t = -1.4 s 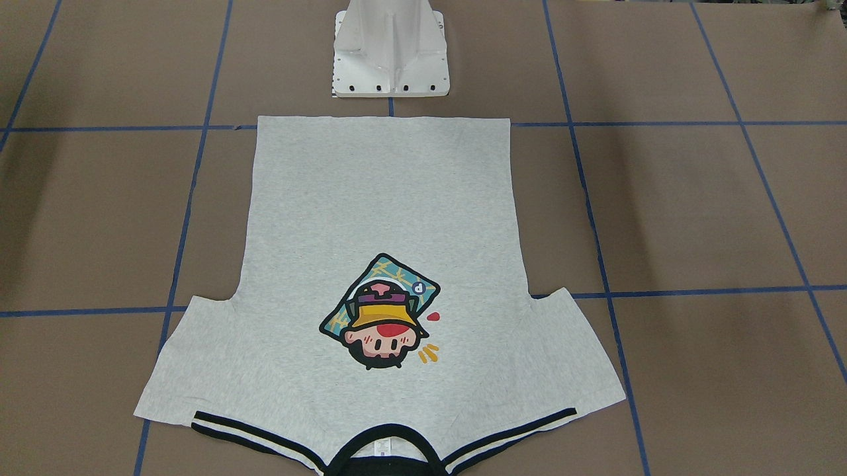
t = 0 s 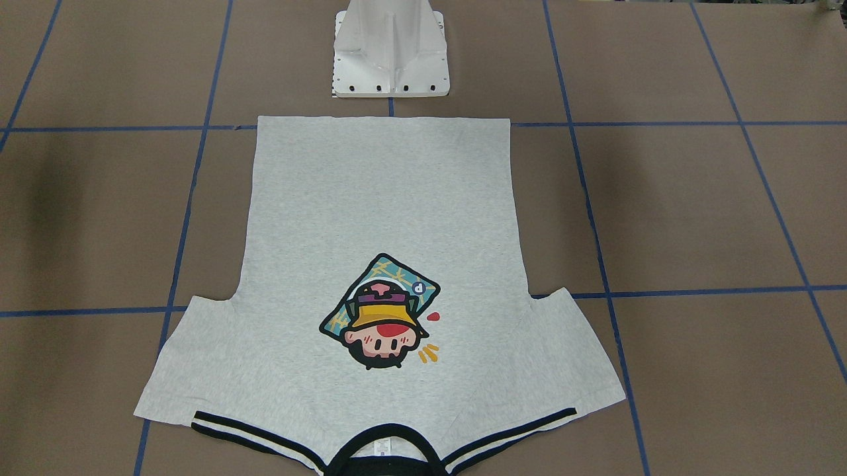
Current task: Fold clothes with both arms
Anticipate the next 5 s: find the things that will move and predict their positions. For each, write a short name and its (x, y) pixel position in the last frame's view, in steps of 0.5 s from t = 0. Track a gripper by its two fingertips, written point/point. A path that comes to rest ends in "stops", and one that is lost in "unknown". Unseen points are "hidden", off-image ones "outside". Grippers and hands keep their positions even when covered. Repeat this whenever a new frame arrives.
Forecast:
robot's right gripper: outside (36, 314)/outside (129, 359)/(73, 371) (156, 381)/(103, 392) (158, 395)/(106, 408) (159, 401)/(118, 412) (158, 403)/(126, 411) (154, 406)/(139, 410) (153, 411)/(153, 411) (160, 412)/(160, 412) (216, 394)/(215, 394)

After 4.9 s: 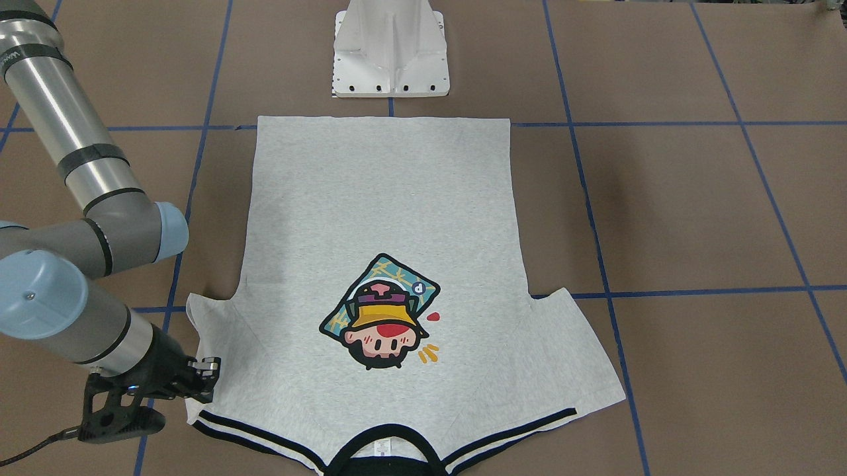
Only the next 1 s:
robot's right gripper: (205, 398)/(205, 399) (284, 373)/(284, 373) (308, 388)/(307, 388)

